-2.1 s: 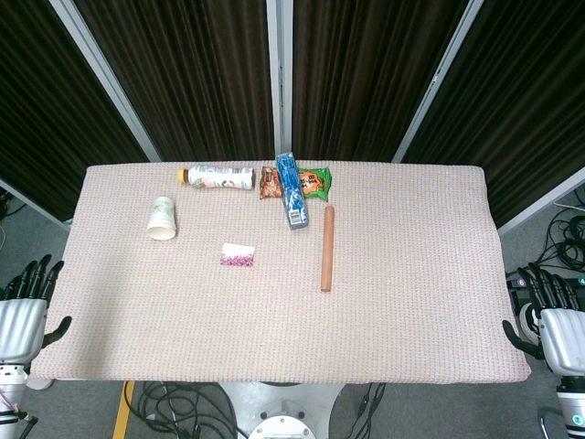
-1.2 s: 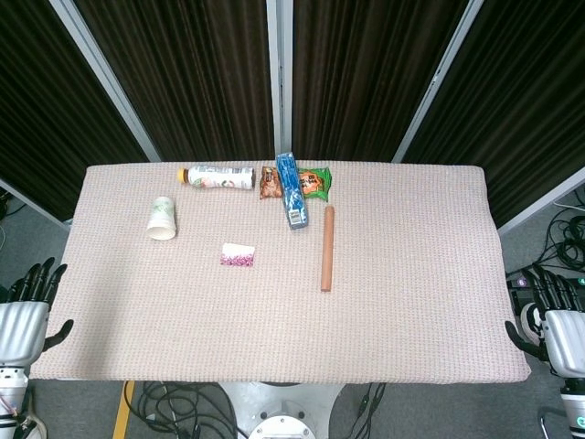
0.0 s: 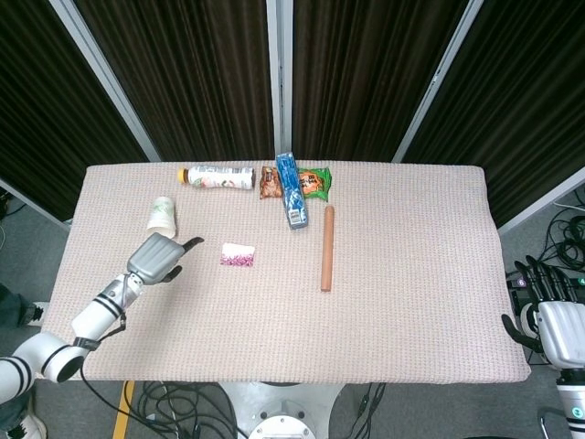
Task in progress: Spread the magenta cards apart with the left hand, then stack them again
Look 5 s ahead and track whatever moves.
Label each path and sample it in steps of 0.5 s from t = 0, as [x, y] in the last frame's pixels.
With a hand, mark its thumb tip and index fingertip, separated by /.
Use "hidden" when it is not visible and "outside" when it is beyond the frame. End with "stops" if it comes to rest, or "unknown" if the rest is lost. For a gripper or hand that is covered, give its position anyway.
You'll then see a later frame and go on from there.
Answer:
magenta patterned card: [238, 255] [238, 255] [238, 256] [238, 265] [240, 282] [241, 287] stops
magenta patterned card: [238, 255] [238, 255] [238, 255] [238, 259] [239, 263] [239, 263] [232, 262] [216, 260] [202, 260] stops
left robot hand: [180, 268]/[203, 240] [207, 267]/[227, 246] [217, 268]/[235, 248] [219, 277]/[236, 259] [221, 290]/[239, 271] [227, 285]/[244, 264] [224, 281]/[240, 260] [209, 280]/[225, 259] [200, 278]/[214, 254] [206, 270]/[220, 241] [227, 269]/[238, 236]
right robot hand: [504, 316]/[516, 262] [503, 316]/[515, 262] [507, 315]/[519, 261] [509, 315]/[522, 262] [509, 317]/[523, 264] [513, 318]/[527, 265] stops

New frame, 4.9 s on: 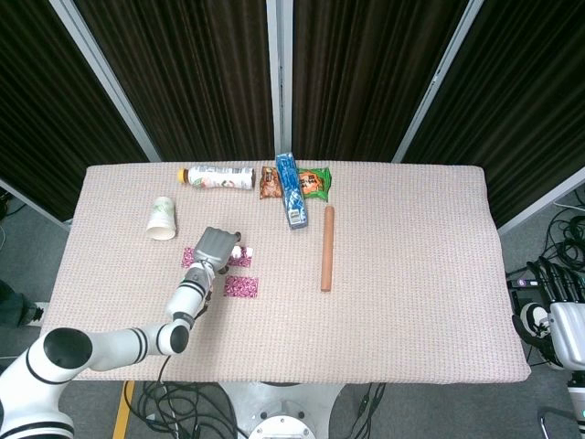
magenta patterned card: [236, 256] [236, 256] [236, 256] [237, 257] [239, 263] [237, 282] [234, 284] [239, 285] stops
left robot hand: [227, 269]/[239, 235] [228, 268]/[237, 241] [230, 269]/[240, 243] [232, 268]/[240, 245] [233, 273]/[239, 253] [229, 293]/[236, 272] [228, 294]/[233, 273] [232, 298]/[237, 276] [234, 299]/[238, 277] [232, 296]/[237, 271] [217, 278]/[223, 241]

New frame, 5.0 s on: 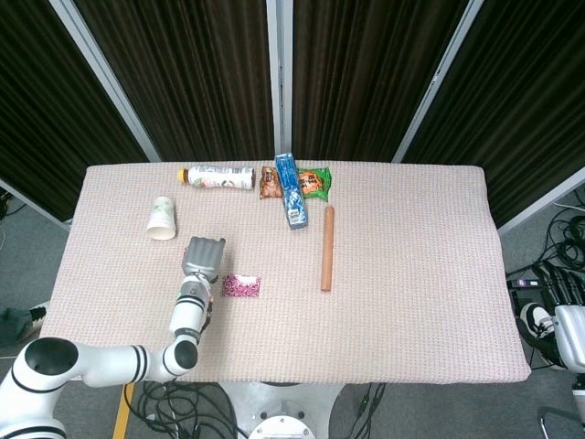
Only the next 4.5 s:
magenta patterned card: [198, 259] [198, 259] [198, 259] [203, 261] [222, 272] [239, 284] stops
left robot hand: [217, 278]/[223, 241] [197, 274]/[202, 243] [197, 274]/[202, 247] [201, 275]/[205, 250] [218, 285]/[224, 261] [236, 296]/[243, 273] [238, 297]/[243, 274] [240, 297]/[244, 274] [237, 287]/[245, 248] [194, 265]/[199, 222]

